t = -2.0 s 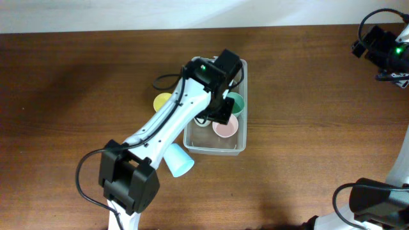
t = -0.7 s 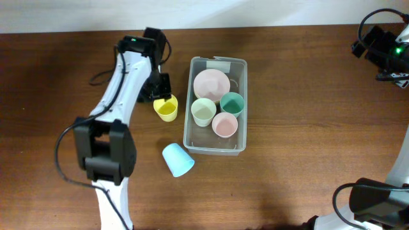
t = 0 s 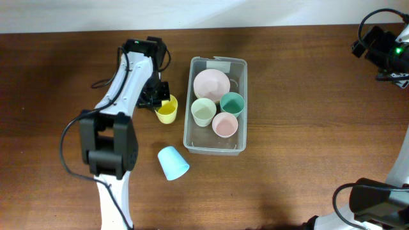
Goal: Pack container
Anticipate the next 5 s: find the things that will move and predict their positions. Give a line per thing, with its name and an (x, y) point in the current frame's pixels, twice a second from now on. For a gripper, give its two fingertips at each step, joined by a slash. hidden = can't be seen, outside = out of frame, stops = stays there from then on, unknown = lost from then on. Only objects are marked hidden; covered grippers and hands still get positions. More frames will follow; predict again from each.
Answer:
yellow cup: (166, 109) (181, 102) (193, 120) (199, 130) (202, 132) (207, 133) (212, 133) stops
clear plastic container: (216, 106) (216, 106) (216, 106) (216, 106) (216, 106) (219, 106) (224, 106) stops
pink cup: (225, 125) (225, 125) (225, 125) (226, 125) (227, 125) (230, 125) (235, 125) stops
robot's left gripper: (157, 111)/(157, 111) (169, 104)/(169, 104) (184, 124)/(184, 124) (178, 127)/(193, 129) (169, 131)/(184, 132) (165, 126)/(176, 126) (181, 132)/(190, 132) (153, 140)/(165, 143) (159, 164)/(170, 169) (170, 166)/(181, 174) (169, 167)/(180, 175)

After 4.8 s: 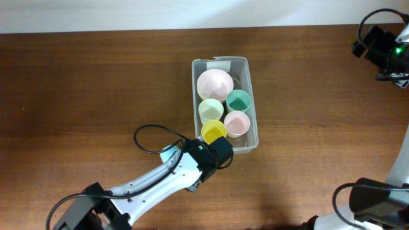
blue cup: (176, 162) (176, 161) (169, 152) (173, 149) (174, 141) (175, 135) (171, 132) (172, 129) (174, 127) (173, 128) (163, 136)
robot's left gripper: (168, 169)/(179, 177) (170, 164)/(182, 173) (163, 160)/(169, 163) (167, 158)/(170, 159) (164, 145)/(170, 147) (164, 139)/(171, 142) (169, 136)/(175, 141) (163, 134)/(167, 137) (165, 132)/(166, 133) (163, 122)/(164, 122) (152, 135)/(153, 135)

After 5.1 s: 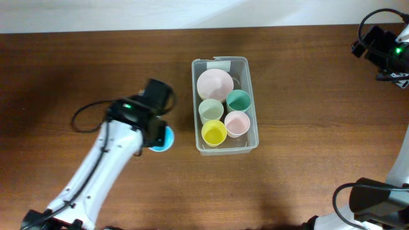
blue cup: (161, 138) (161, 137) (178, 126) (207, 120) (226, 122) (231, 123) (235, 124) stops
robot's left gripper: (144, 139)/(145, 139) (140, 147)/(140, 147) (160, 124)/(160, 124) (204, 119)/(205, 119) (214, 124)/(214, 124) (222, 125)/(222, 125) (217, 120)/(229, 122) (189, 82)/(213, 84) (91, 84)/(127, 72) (80, 86)/(115, 72) (80, 86)/(115, 72)

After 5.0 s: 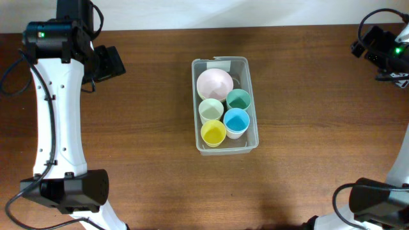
robot's left gripper: (80, 86)/(115, 72) (80, 86)/(115, 72) (80, 85)/(115, 72) (80, 85)/(115, 72) (80, 85)/(115, 72) (80, 85)/(115, 72) (79, 85)/(115, 72) (47, 70)/(90, 54) (70, 151)/(109, 139) (92, 169)/(126, 159) (98, 169)/(130, 160)
robot's right gripper: (351, 45)/(380, 66) (321, 28)/(363, 33) (312, 75)/(358, 64) (293, 141)/(330, 133) (285, 152)/(318, 145) stops

